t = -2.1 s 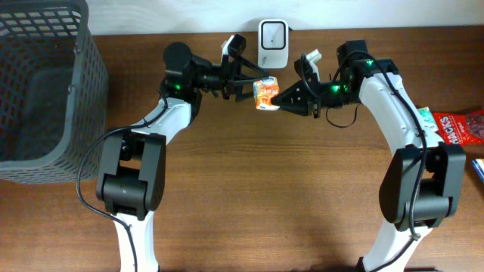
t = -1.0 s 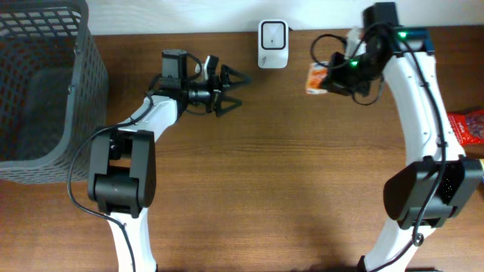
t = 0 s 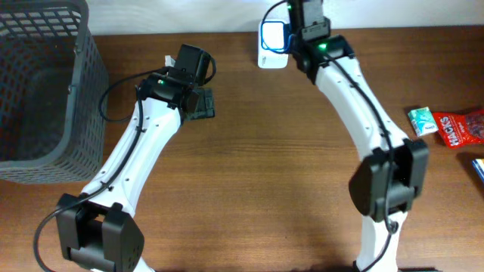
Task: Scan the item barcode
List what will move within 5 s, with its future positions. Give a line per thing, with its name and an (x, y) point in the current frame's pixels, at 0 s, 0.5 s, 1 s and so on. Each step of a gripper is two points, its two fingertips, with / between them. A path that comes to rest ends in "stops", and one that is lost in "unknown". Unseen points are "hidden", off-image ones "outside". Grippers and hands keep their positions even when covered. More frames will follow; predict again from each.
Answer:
small orange packet: hidden hidden hidden (324, 17) hidden hidden hidden (472, 153) hidden hidden hidden
robot's right gripper: (302, 27)/(303, 27) (287, 33)/(287, 32) (280, 40)/(280, 40) (313, 26)/(313, 26) (419, 72)/(420, 72) (476, 121)/(481, 126) (469, 91)/outside (425, 76)/(459, 106) (336, 118)/(379, 123) stops

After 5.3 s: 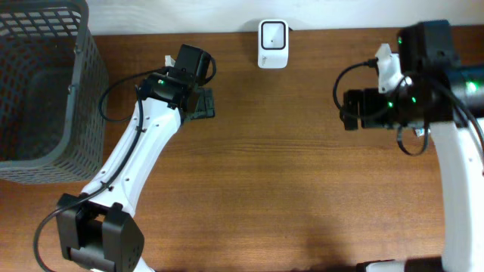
robot's right gripper: (341, 115)/(386, 115) (343, 148)/(387, 141) (335, 171)/(375, 161) (331, 173)/(372, 161) (335, 166)/(377, 155) (332, 169)/(372, 160) (336, 168)/(376, 162) stops

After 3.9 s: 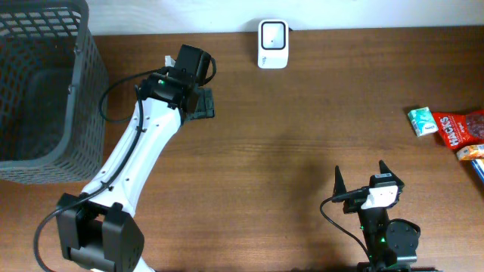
robot's left gripper: (160, 110)/(199, 106) (160, 110)/(199, 106) (160, 110)/(199, 106) (158, 112)/(196, 108) (143, 124)/(184, 132) (125, 156)/(169, 162) (125, 164)/(168, 169) (114, 173)/(156, 170) (109, 176)/(150, 168) (112, 175)/(154, 169) (113, 175)/(154, 169)

